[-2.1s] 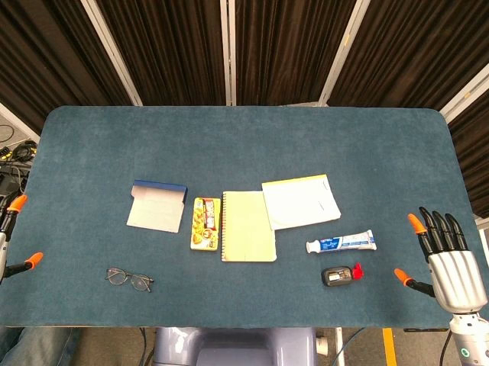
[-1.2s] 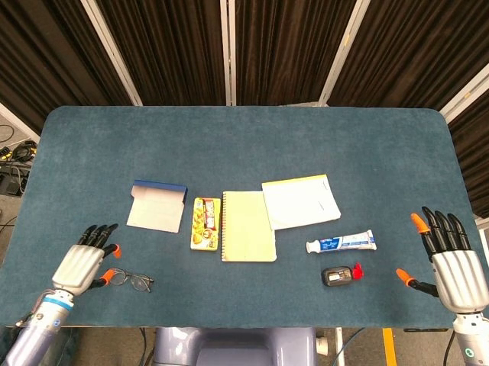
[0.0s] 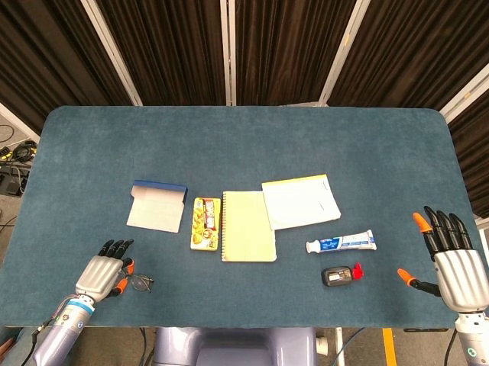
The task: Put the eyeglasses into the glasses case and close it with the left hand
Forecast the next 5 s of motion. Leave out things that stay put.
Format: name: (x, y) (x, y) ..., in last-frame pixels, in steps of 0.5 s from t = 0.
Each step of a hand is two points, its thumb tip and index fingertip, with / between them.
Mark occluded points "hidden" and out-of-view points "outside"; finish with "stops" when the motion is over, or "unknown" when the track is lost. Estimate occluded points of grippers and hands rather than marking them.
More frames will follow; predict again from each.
thin-framed eyeglasses: (129, 279) (129, 281) (131, 269) (142, 230) (154, 210) (159, 205) (160, 204) (161, 202) (162, 198) stops
left robot hand: (126, 279)/(130, 272) (126, 277)/(128, 275) (129, 265)/(131, 263) (141, 226)/(141, 223) (153, 206)/(154, 204) (156, 205)/(159, 190) (155, 211)/(163, 170) (159, 210)/(169, 168) (163, 201)/(171, 161) (155, 200)/(163, 159) (148, 203)/(157, 162)

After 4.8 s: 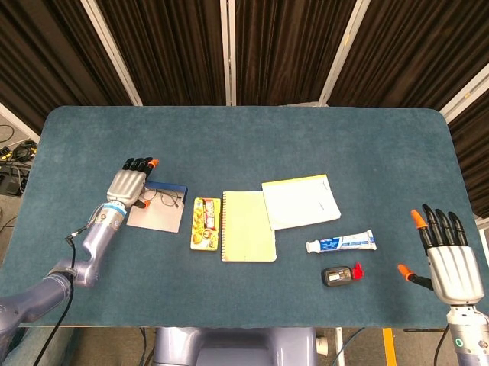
thin-framed eyeglasses: (160, 197) (160, 197) (160, 197) (160, 197) (160, 197) (160, 197) (160, 196) (161, 191) (161, 190) (160, 196) (155, 208)
blue folding glasses case: (157, 206) (157, 206) (157, 206) (157, 206) (157, 206) (157, 206) (157, 205) (159, 198) (160, 194) (159, 199) (154, 209)
left robot hand: (149, 202)/(157, 161) (147, 206)/(157, 166) (147, 222)/(157, 189) (148, 232)/(159, 205) (152, 231)/(163, 205) (153, 230)/(163, 205) (153, 229)/(163, 205) (152, 219)/(161, 199) (152, 212)/(160, 194) (150, 215)/(153, 210) (141, 220)/(144, 217)

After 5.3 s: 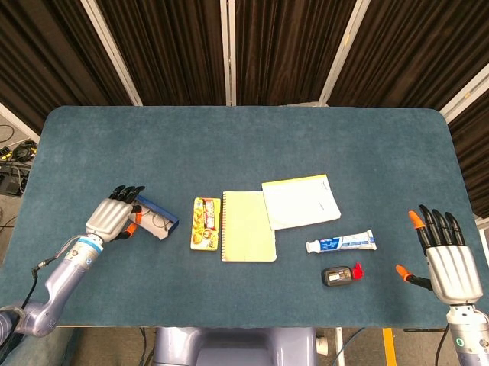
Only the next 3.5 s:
left robot hand: (135, 224)/(138, 222) (142, 225)/(146, 218) (147, 219)/(152, 210) (149, 216)/(155, 196) (148, 223)/(160, 183) (149, 233)/(164, 195) (151, 233)/(161, 207) (150, 233)/(159, 212)

